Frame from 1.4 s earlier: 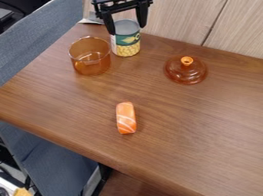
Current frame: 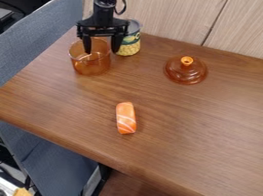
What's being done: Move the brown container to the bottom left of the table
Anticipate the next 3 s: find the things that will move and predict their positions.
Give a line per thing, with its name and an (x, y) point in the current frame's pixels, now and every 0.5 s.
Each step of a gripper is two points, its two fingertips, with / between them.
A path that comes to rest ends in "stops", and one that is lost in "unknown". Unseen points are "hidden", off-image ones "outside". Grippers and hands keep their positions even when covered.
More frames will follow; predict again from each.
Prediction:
transparent brown pot: (90, 56) (87, 57) (83, 57) (89, 50) (124, 62) (162, 96) (175, 114)
black robot gripper: (88, 54)/(115, 53) (98, 57)/(111, 57) (100, 56)/(106, 57) (109, 50)/(115, 50) (146, 62)/(153, 63) (184, 103)/(192, 106) (194, 126)/(202, 129)

